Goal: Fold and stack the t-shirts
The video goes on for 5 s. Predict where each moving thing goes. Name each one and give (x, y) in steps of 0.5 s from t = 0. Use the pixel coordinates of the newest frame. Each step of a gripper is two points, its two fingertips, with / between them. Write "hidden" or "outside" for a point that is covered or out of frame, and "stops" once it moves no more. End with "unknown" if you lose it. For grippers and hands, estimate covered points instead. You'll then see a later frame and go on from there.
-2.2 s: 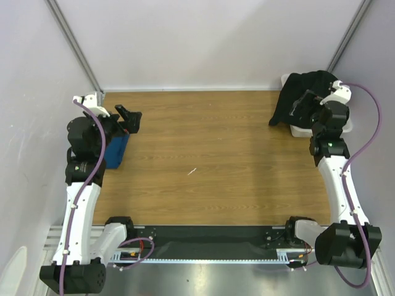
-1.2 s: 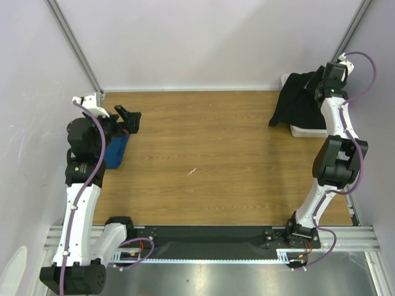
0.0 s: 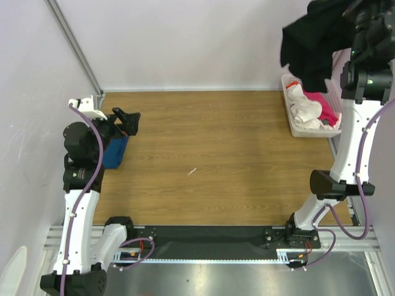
black t-shirt: (318, 40) (254, 98) (220, 131) (200, 152) (200, 152) (197, 150) (182, 148) (174, 161) (182, 171) stops
robot's left gripper: (117, 114)/(138, 113) (118, 113)/(138, 112) (122, 114)/(142, 114) (158, 125)/(177, 123) (181, 161)/(198, 156) (195, 157)/(196, 157) (162, 102)/(162, 102) (209, 159)/(209, 159) (172, 135)/(193, 138) (165, 145)/(180, 138) (175, 149)/(183, 145)
robot's right gripper: outside (249, 49)/(249, 49) (202, 125)/(218, 117) (233, 125)/(250, 127) (234, 128)/(251, 131) (231, 129)/(249, 131) (235, 118)/(253, 121) (245, 120)/(263, 125) (230, 130)/(248, 130) (226, 127)/(244, 127) (236, 129)/(255, 130)

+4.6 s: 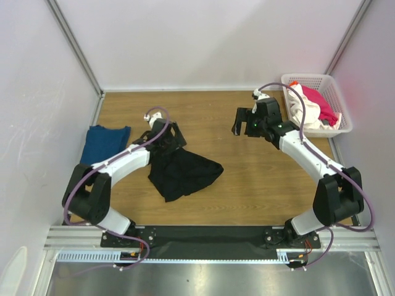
black t-shirt: (182, 171) (182, 171) (188, 170) (194, 169) (196, 169) (196, 170) (193, 168) (197, 166) (203, 163) (209, 162) (209, 162)
robot's left gripper: (169, 149)/(184, 141) (177, 145)/(177, 145) (190, 102)/(190, 102) (250, 148)/(259, 157) (164, 138)/(183, 135) (143, 163)/(157, 153) (154, 152)/(154, 152) (160, 114)/(160, 114) (227, 134)/(236, 135) (194, 120)/(215, 120) (168, 161)/(186, 159)
robot's right gripper: (233, 130)/(252, 131) (236, 129)/(255, 130) (258, 123)/(276, 130) (285, 121)/(303, 132) (260, 125)/(279, 131) (247, 129)/(266, 133) (248, 126)/(267, 130) (248, 125)/(267, 129) (276, 123)/(294, 133) (259, 131)/(277, 138) (231, 157)/(244, 157)

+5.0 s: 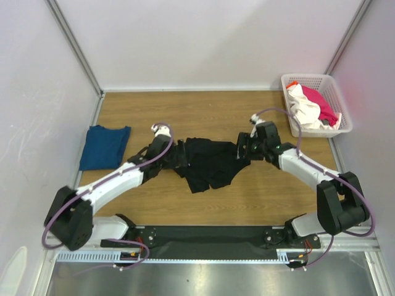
robot's left gripper: (168, 161)/(186, 158) (174, 165)/(191, 165) (174, 164)/(187, 163) (173, 164)/(187, 163) (172, 162)/(186, 161) (172, 162)/(186, 161) (172, 163)/(187, 163) (175, 169)/(188, 171) (173, 158)/(190, 160) (176, 159)/(186, 160) (181, 154)/(181, 154)
robot's right gripper: (232, 154)/(245, 155) (215, 168)/(226, 162) (204, 180)/(211, 171) (203, 178)/(206, 174) (203, 169)/(203, 169) (203, 173)/(203, 173) (210, 149)/(210, 149) (225, 132)/(225, 132) (229, 132)/(229, 132) stops

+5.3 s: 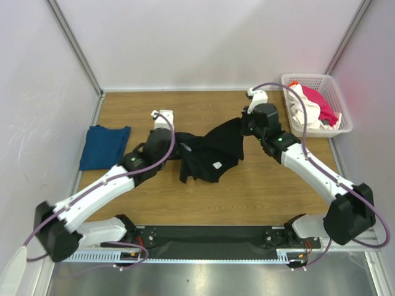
black t-shirt: (210, 150) (202, 154) (211, 148) (201, 153) (198, 154) (198, 155) (199, 155) (198, 155) (198, 155) (203, 154) (210, 155)
robot's left gripper: (171, 139)/(171, 139) (170, 150)/(170, 150) (171, 149)/(171, 149) (172, 145)/(173, 145) (162, 130)/(182, 132) (168, 142)/(185, 148) (176, 145)/(176, 145) (172, 140)/(172, 140) (172, 141)/(172, 141) (169, 133)/(169, 133) (164, 128)/(164, 128)
robot's right gripper: (240, 121)/(240, 121) (256, 102)/(256, 102) (266, 80)/(266, 80) (240, 104)/(240, 104) (235, 94)/(235, 94) (237, 101)/(237, 101) (230, 122)/(246, 122) (214, 159)/(228, 158) (211, 169)/(219, 168) (230, 167)/(230, 167) (261, 161)/(261, 161)

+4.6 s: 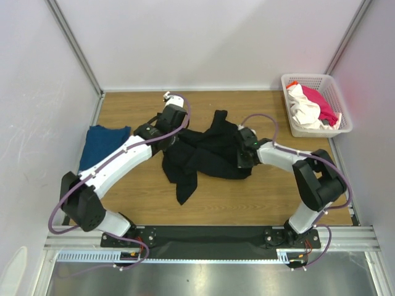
black t-shirt: (205, 153) (212, 156) (216, 158) stops
robot's left gripper: (167, 130)/(167, 130) (163, 127)/(164, 127) (161, 128)/(175, 130) (175, 159)/(195, 164) (187, 159)/(200, 162) (189, 157)/(197, 159) (186, 160)/(200, 163) (190, 162)/(190, 163) (177, 150)/(177, 150) (143, 160)/(143, 160) (133, 160)/(133, 160)
robot's right gripper: (243, 166)/(243, 166) (262, 157)/(264, 157) (221, 150)/(234, 149) (218, 166)/(231, 164) (239, 155)/(253, 157) (241, 156)/(254, 158) (241, 156)/(254, 158) (241, 156)/(254, 158) (234, 146)/(247, 147) (220, 132)/(233, 132) (209, 119)/(221, 119)

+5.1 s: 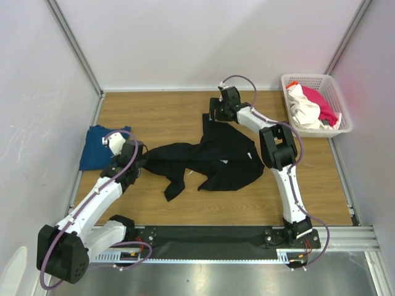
black t-shirt: (214, 159) (214, 159) (214, 157) (206, 148) (202, 150) stops
robot's left gripper: (133, 160)/(133, 160) (134, 159)/(134, 159) (136, 151)/(136, 151) (141, 113)/(141, 113) (141, 118)/(141, 118) (141, 111)/(141, 111) (132, 121)/(147, 113) (137, 139)/(147, 129) (136, 137)/(143, 128) (137, 139)/(144, 128) (135, 140)/(139, 129)
robot's right gripper: (209, 118)/(221, 119) (207, 118)/(215, 118) (216, 118)/(216, 118) (240, 88)/(240, 88) (251, 108)/(251, 108) (249, 95)/(249, 95) (244, 101)/(244, 101) stops

